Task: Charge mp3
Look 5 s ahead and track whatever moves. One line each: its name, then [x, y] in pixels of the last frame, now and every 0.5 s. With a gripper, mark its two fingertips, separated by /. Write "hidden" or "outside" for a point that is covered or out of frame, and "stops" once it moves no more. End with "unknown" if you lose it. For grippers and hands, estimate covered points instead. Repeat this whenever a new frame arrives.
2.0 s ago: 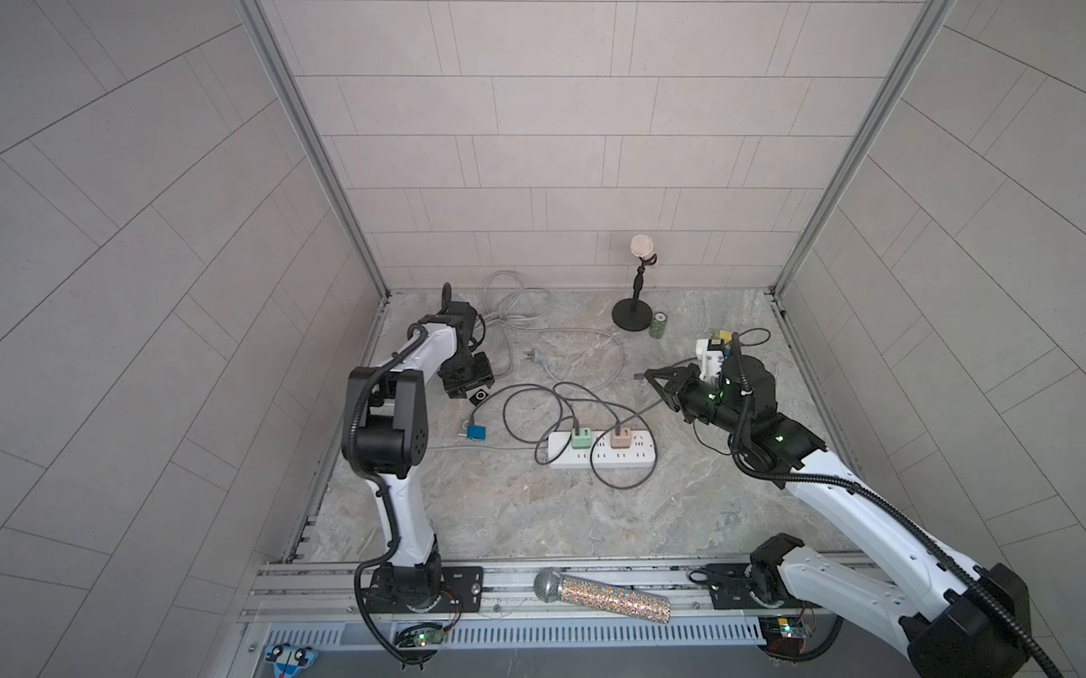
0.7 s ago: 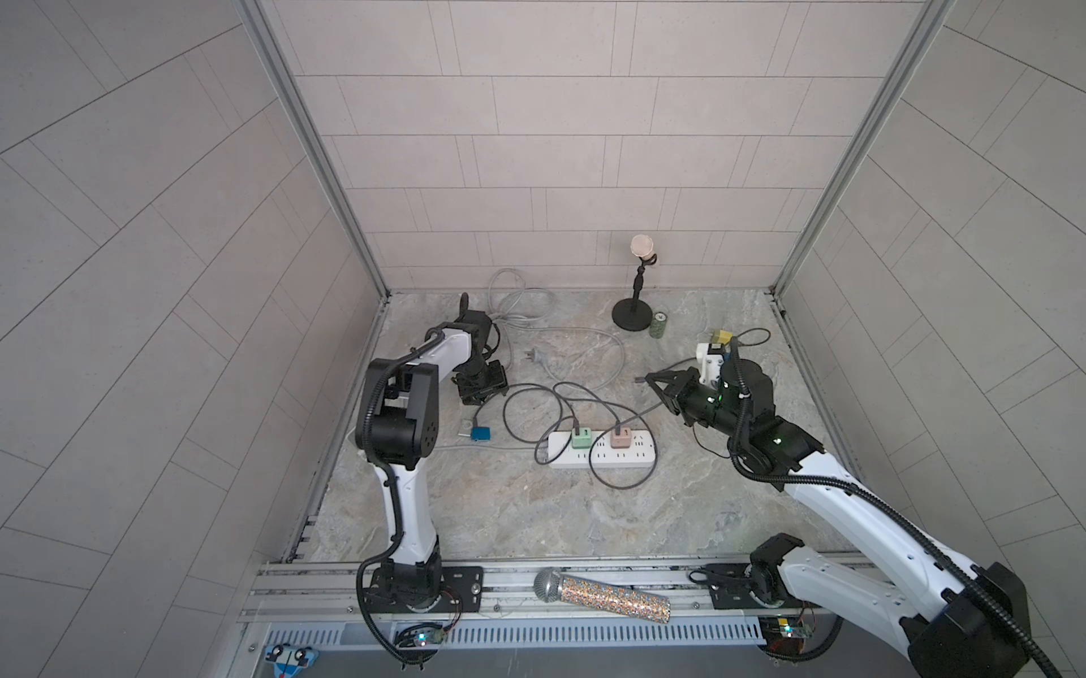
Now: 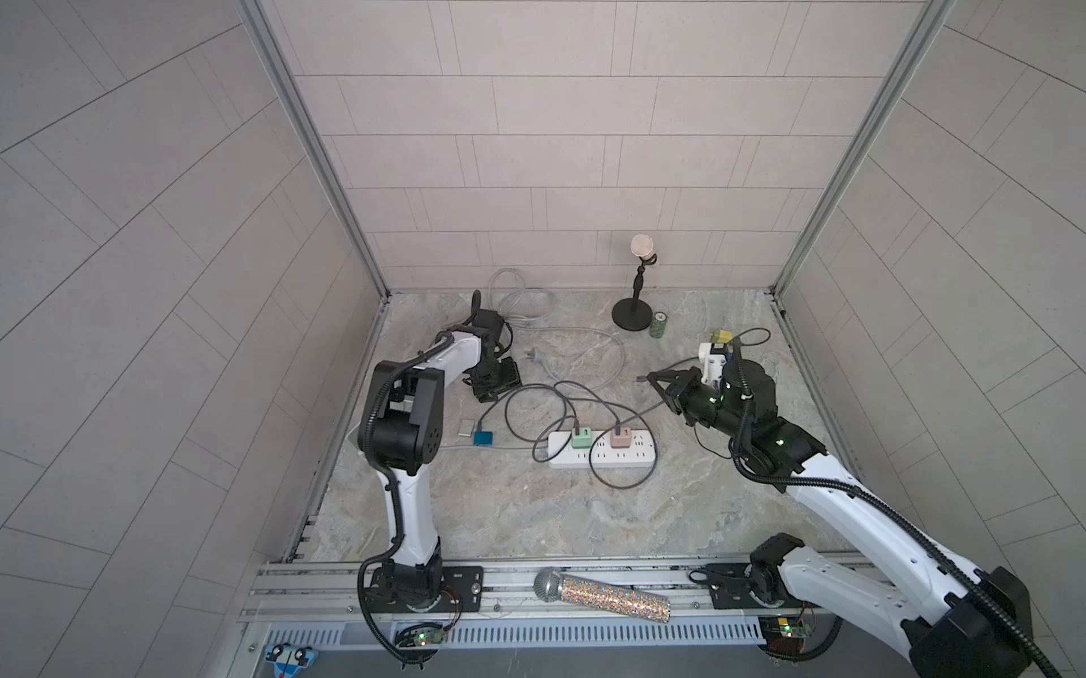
black mp3 player: [499, 392] [493, 386] [494, 385] [494, 385] [494, 385] [495, 387] [507, 377] [524, 366] [534, 364] stops
grey cable of green charger: [624, 436] [624, 436] [624, 436] [624, 436] [624, 436] [624, 436] [618, 430] [610, 423] stops
left gripper: [490, 397]/[511, 388] [484, 388]/[501, 384] [485, 386]/[503, 383] [485, 386]/[504, 383] [485, 387]/[502, 383] [486, 388]/[504, 383] [502, 380]/[515, 370] [522, 371]/[531, 356] [532, 369]/[540, 353] stops
right gripper: [648, 373]/[648, 380] [648, 373]/[648, 380] [648, 375]/[648, 381] [648, 375]/[648, 381] [648, 375]/[648, 382] [645, 377]/[646, 383] [609, 369]/[611, 375] [567, 360]/[569, 367] [555, 358]/[556, 364] stops

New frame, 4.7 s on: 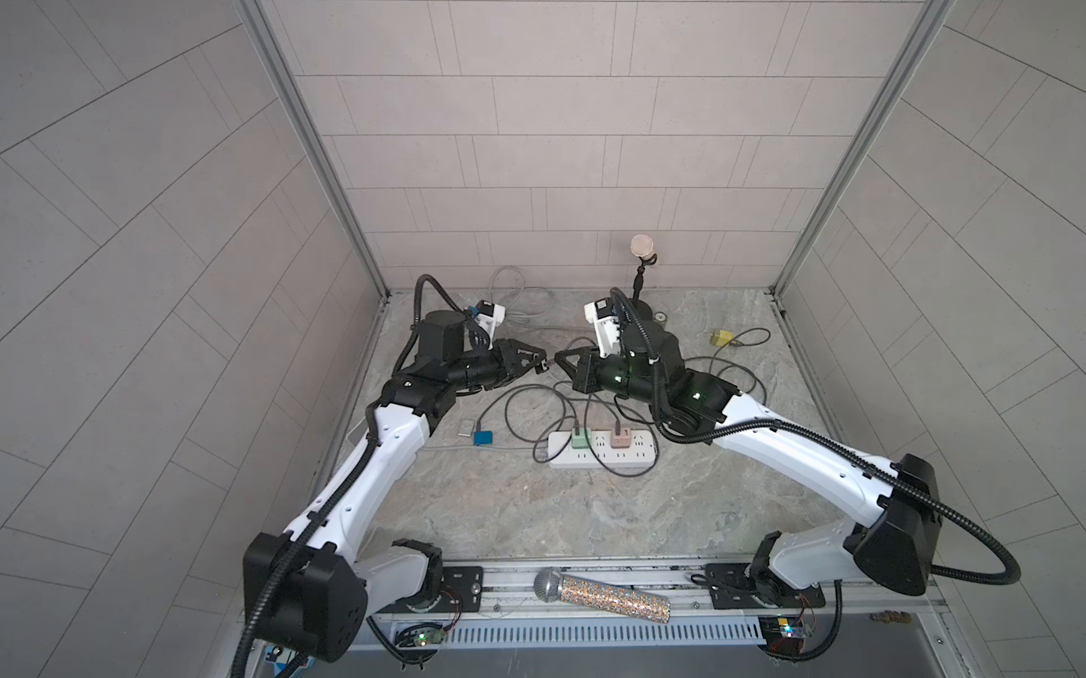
left gripper: [540, 370]/[546, 354] [540, 367]/[546, 352] [541, 365]/[547, 350] [543, 363]/[548, 348] [541, 366]/[546, 350] [540, 365]/[545, 348] [545, 351]/[551, 335] [555, 372]/[562, 355] [555, 376]/[563, 361] [555, 381]/[564, 366] [555, 383]/[565, 370]
right gripper: [553, 354]/[555, 361] [554, 352]/[555, 359] [555, 350]/[555, 357] [555, 348]/[556, 355] [551, 349]/[553, 356] [550, 351]/[551, 357] [560, 353]/[559, 359] [572, 369]/[570, 374] [571, 374]/[570, 380] [571, 380]/[570, 386] [571, 383]/[571, 390]

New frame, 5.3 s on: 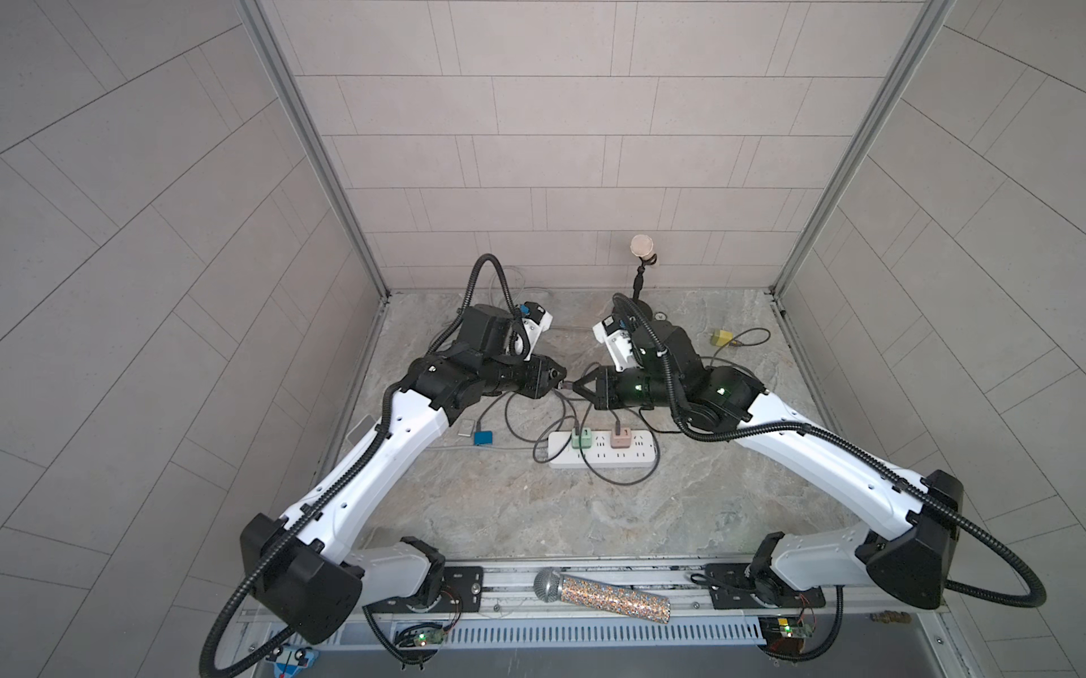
black mp3 player: [558, 376] [558, 378] [558, 378] [548, 381] [537, 383] [525, 386] [510, 391] [501, 393] stops
left gripper: [555, 383]/[565, 370] [555, 385]/[565, 371] [555, 385]/[565, 372] [545, 388]/[555, 374] [535, 390]/[545, 377] [525, 384]/[533, 369] [514, 367]/[515, 347] [511, 351]/[506, 329] [511, 353]/[506, 331] [509, 356]/[504, 334] [529, 355]/[527, 334]
right gripper: [572, 383]/[572, 390] [574, 383]/[574, 390] [577, 383]/[578, 392] [592, 384]/[601, 401] [607, 384]/[624, 410] [637, 368]/[659, 394] [691, 327]/[712, 341] [713, 327]/[736, 332] [711, 329]/[735, 332] [709, 332]/[733, 337] [686, 334]/[705, 340]

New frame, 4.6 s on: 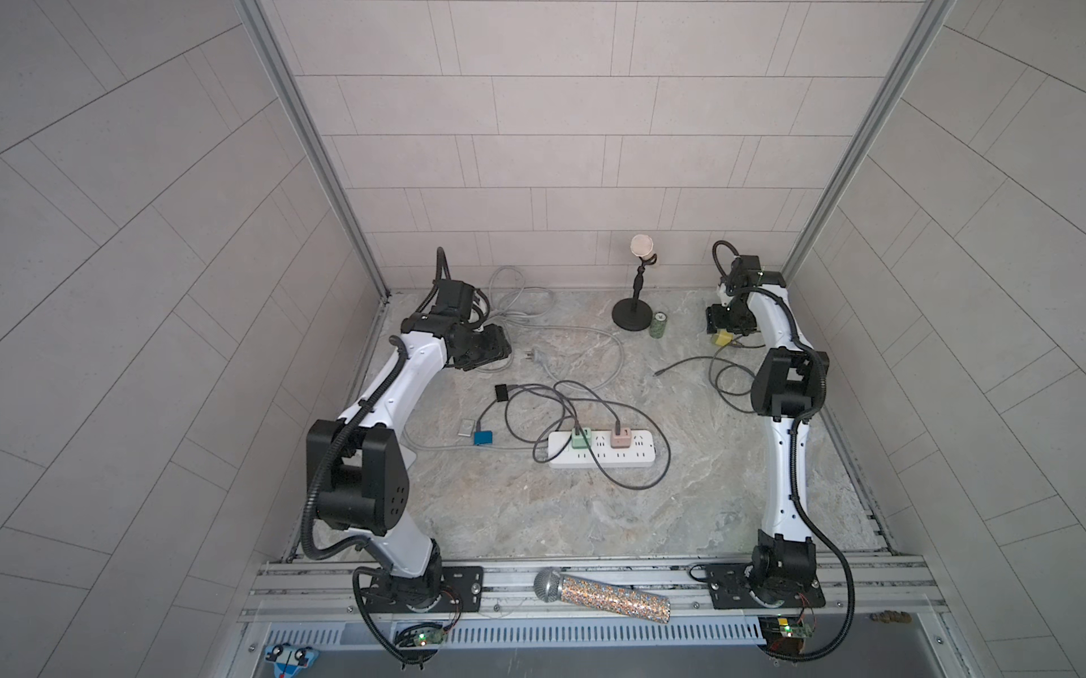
yellow charger plug: [725, 337] hidden hidden hidden [618, 354] [621, 356] [623, 371] [624, 398] stops
grey cable of yellow charger: [730, 371] [724, 375] [718, 378] [713, 381] [709, 382] [708, 383] [704, 383] stops
left gripper: [509, 356]/[504, 334] [534, 355]/[533, 334] [559, 355]/[562, 334] [584, 354]/[590, 334] [606, 362]/[611, 336] [612, 364]/[620, 341] [604, 361]/[616, 334] [592, 361]/[608, 320] [553, 334]/[570, 317] [535, 361]/[546, 347] [518, 362]/[530, 350]
right gripper: [711, 332]/[733, 337] [680, 334]/[698, 340] [649, 337]/[663, 343] [618, 339]/[628, 346] [611, 354]/[622, 360] [614, 357]/[626, 363] [626, 353]/[639, 372] [641, 349]/[657, 386] [641, 366]/[636, 388] [609, 390]/[638, 395] [616, 396]/[639, 399]

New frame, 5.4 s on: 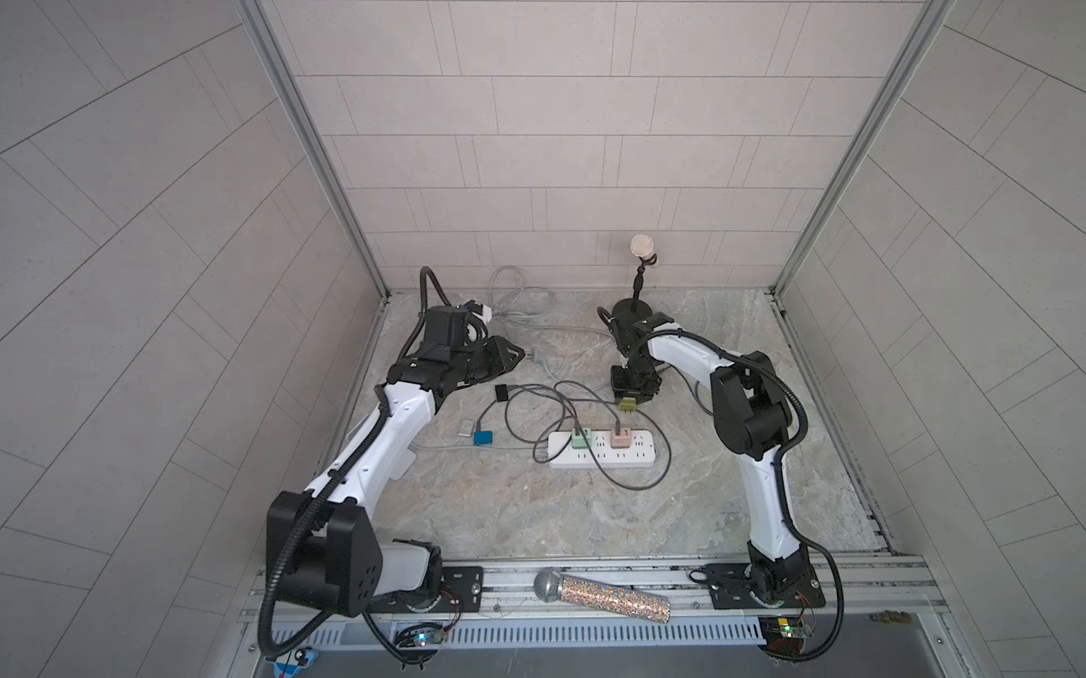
yellow charger plug: [628, 403] hidden [646, 304] [640, 311] [638, 312] [635, 313] [636, 325] [638, 338] [640, 349] [650, 365] [692, 403]
grey cable of yellow charger: [697, 381] [713, 380] [684, 357] [679, 360] [679, 360] [679, 361] [682, 364] [686, 368] [689, 371] [688, 376] [682, 382]
left gripper: [512, 366]/[524, 353] [557, 368]/[574, 346] [621, 358]/[638, 336] [630, 349]/[643, 329] [627, 349]/[641, 330] [623, 349]/[640, 330] [622, 357]/[640, 337] [622, 367]/[640, 346] [621, 375]/[640, 353] [608, 381]/[625, 357] [557, 382]/[571, 349]
right gripper: [618, 400]/[638, 402] [630, 341]/[641, 349] [645, 297]/[642, 315] [642, 304]/[638, 321] [643, 304]/[638, 324] [645, 305]/[638, 327] [643, 313]/[638, 333] [641, 324]/[638, 340] [640, 332]/[638, 346] [650, 348]/[647, 363] [683, 399]/[686, 417]

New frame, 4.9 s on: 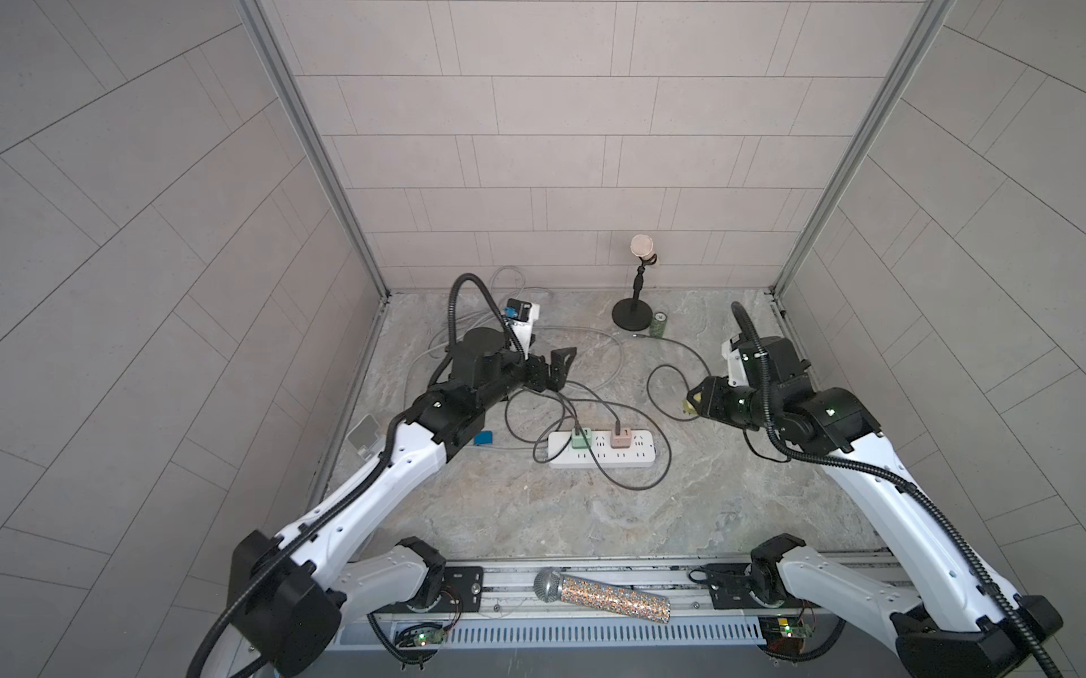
yellow charger plug: [692, 403] hidden hidden hidden hidden hidden hidden hidden hidden hidden [636, 451]
left gripper: [562, 381]/[575, 349] [540, 385]/[552, 349] [526, 387]/[536, 349] [521, 387]/[531, 348] [517, 388]/[526, 348] [513, 389]/[522, 349] [511, 391]/[521, 351] [509, 392]/[520, 351] [509, 392]/[518, 351] [511, 390]/[520, 351] [519, 386]/[528, 352]
right gripper: [689, 393]/[692, 412] [660, 422]/[662, 438] [643, 440]/[643, 456] [642, 443]/[642, 459] [640, 446]/[640, 462] [636, 449]/[637, 466] [629, 451]/[631, 467] [625, 448]/[627, 465] [620, 446]/[622, 464] [628, 443]/[640, 472] [662, 405]/[672, 439]

